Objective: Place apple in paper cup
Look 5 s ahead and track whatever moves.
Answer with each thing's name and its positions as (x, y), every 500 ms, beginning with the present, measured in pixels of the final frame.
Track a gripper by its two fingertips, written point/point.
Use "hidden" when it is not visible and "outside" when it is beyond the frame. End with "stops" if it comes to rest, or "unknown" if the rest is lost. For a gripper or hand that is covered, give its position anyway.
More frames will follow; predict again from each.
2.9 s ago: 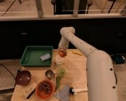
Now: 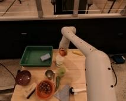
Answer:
red apple: (63, 53) (62, 53) (60, 54) (59, 55) (58, 55) (58, 58) (58, 61) stops
robot's right gripper: (62, 54)/(61, 54) (60, 55)/(60, 54) (60, 56)/(57, 55) (63, 57)/(53, 55) (64, 57)/(51, 54) stops

